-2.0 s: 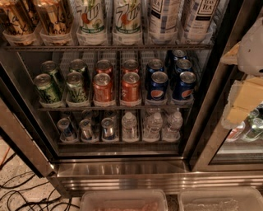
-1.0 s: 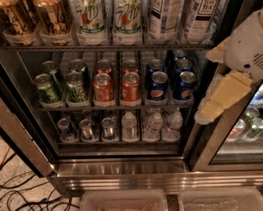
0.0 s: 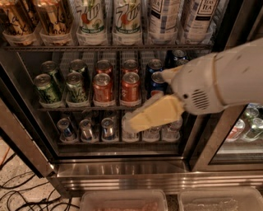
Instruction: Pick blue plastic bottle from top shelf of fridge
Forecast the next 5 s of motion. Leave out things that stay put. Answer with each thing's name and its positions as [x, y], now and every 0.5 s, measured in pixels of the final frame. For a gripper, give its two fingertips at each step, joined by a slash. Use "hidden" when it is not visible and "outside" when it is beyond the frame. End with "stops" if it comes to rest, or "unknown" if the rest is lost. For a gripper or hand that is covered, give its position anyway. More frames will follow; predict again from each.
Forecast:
robot gripper with yellow fingers: [126, 125]/[162, 74] [122, 122]/[161, 72] [117, 118]/[159, 69] [111, 121]/[157, 68] [107, 118]/[156, 67] [125, 85]/[179, 48] [130, 75]/[186, 42] [127, 71]/[186, 42] [127, 72]/[189, 42] [123, 68]/[186, 42] [122, 65]/[185, 42]

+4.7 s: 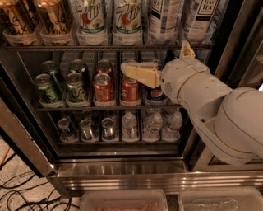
robot gripper with yellow fingers: [122, 67]/[185, 42] [122, 63]/[185, 42] [124, 61]/[189, 39] [127, 58]/[195, 34] [134, 54]/[204, 28] [135, 53]/[201, 30] [134, 52]/[200, 28] [134, 49]/[197, 25] [139, 45]/[188, 25] [142, 42]/[183, 25] [142, 41]/[183, 25]

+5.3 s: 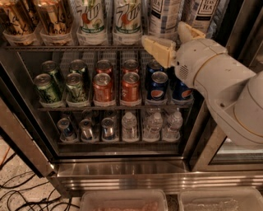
robot gripper with yellow fingers: [143, 40]/[181, 24] [143, 35]/[181, 19] [145, 30]/[183, 16] [146, 27]/[183, 14] [144, 25]/[182, 11] [142, 23]/[180, 10] [141, 21]/[180, 9] [144, 20]/[178, 9] [146, 19]/[177, 9] [147, 15]/[179, 6] [147, 11]/[181, 2]

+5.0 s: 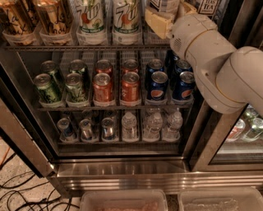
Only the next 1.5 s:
blue-labelled plastic tea bottle: [162, 15] [162, 15] [164, 18] [164, 25]
robot gripper with yellow fingers: [147, 11]/[181, 2] [146, 10]/[184, 1] [146, 14]/[185, 3] [145, 29]/[185, 15]

